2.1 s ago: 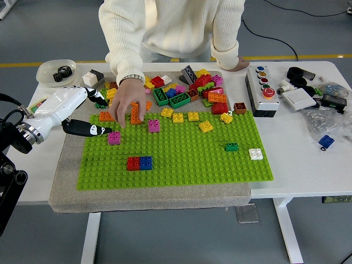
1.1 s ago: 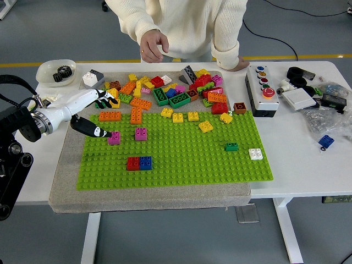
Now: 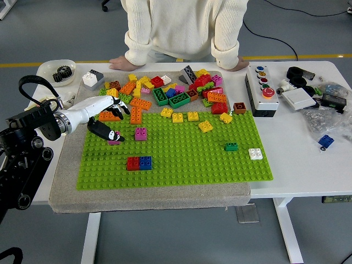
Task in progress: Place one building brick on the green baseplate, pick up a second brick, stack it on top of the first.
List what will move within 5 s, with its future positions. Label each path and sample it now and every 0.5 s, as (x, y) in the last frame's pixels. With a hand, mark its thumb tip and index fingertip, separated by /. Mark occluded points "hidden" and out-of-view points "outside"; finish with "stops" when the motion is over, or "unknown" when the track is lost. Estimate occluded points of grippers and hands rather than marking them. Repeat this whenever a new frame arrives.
robot hand: (124, 139)/(129, 114) (122, 137)/(128, 109) (120, 136)/(126, 108) (117, 141)/(125, 114) (116, 148)/(125, 123) (114, 146)/(121, 123) (111, 148)/(116, 126) (109, 148)/(114, 127) (111, 147)/(115, 126) (114, 147)/(119, 127) (115, 148)/(119, 127)

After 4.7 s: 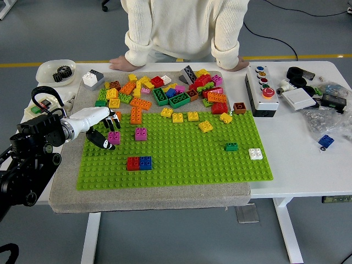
pink square brick: (114, 138) (114, 138) (114, 138) (114, 138) (115, 137) (115, 137) (114, 135) (115, 134) (119, 140) (124, 142) (127, 143)
robot hand: (115, 148)/(119, 128) (115, 147)/(119, 127) (116, 146)/(119, 129) (117, 145)/(120, 129) (118, 144)/(121, 129) (117, 144)/(120, 128) (117, 142)/(119, 127) (118, 142)/(120, 127) (122, 148)/(125, 133) (127, 150)/(129, 135) (130, 152)/(133, 136)

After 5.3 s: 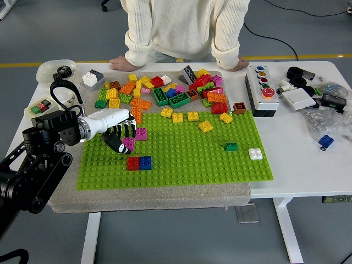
pink square brick: (128, 144) (131, 147) (133, 147) (134, 148) (134, 148) (133, 147) (133, 148) stops
robot hand: (131, 152)/(134, 137) (133, 155)/(136, 140) (135, 155)/(138, 140) stops

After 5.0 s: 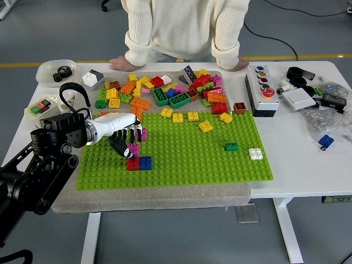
robot hand: (135, 158)/(140, 141) (134, 153)/(139, 135) (136, 146)/(140, 128) (132, 143)/(138, 125) (126, 145)/(134, 129) (127, 149)/(135, 134) (126, 146)/(134, 130) (123, 147)/(132, 131) (124, 149)/(133, 133) (126, 149)/(134, 133) (127, 150)/(135, 134)

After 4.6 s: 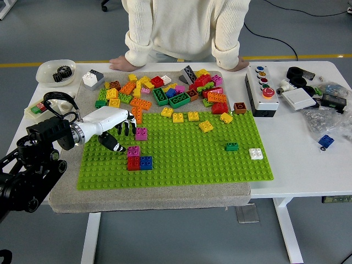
robot hand: (126, 150)/(134, 134) (127, 150)/(136, 134) (128, 151)/(136, 135) (128, 151)/(137, 135) (128, 151)/(137, 135) (126, 149)/(135, 133) (116, 143)/(126, 126) (125, 158)/(126, 140) (131, 163)/(129, 144) (136, 166)/(132, 147) (139, 168)/(136, 149)
human hand on the left: (131, 70)/(110, 68) (131, 70)/(110, 68) (131, 70)/(110, 68) (131, 70)/(110, 68) (143, 60)/(128, 61) (168, 40)/(164, 48) outside (154, 45)/(141, 49) (135, 64)/(118, 64) (136, 69)/(117, 67) (136, 69)/(117, 67)

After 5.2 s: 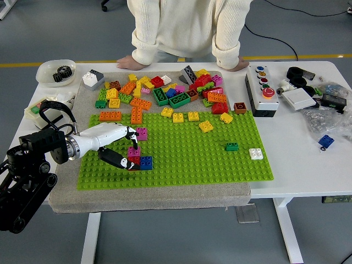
pink square brick: (141, 134) (141, 134) (141, 134) (141, 134) (141, 134) (141, 134) (141, 134) (138, 135) (129, 135) (124, 136) (124, 136)
robot hand: (140, 168)/(136, 149) (139, 170)/(135, 151) (138, 171)/(135, 152) (138, 170)/(135, 150) (138, 155)/(133, 136) (137, 137)/(133, 115) (134, 134)/(138, 106) (129, 132)/(140, 100) (124, 132)/(134, 101) (122, 135)/(132, 106) (124, 138)/(133, 111)
human hand on the left: (136, 69)/(117, 67) (136, 69)/(117, 67) (136, 69)/(117, 67) (136, 69)/(117, 67) (135, 63)/(121, 63) (149, 65)/(139, 74) (169, 95)/(153, 113) (161, 118)/(146, 134) (154, 118)/(138, 134) (148, 105)/(134, 119) (127, 56)/(119, 61)

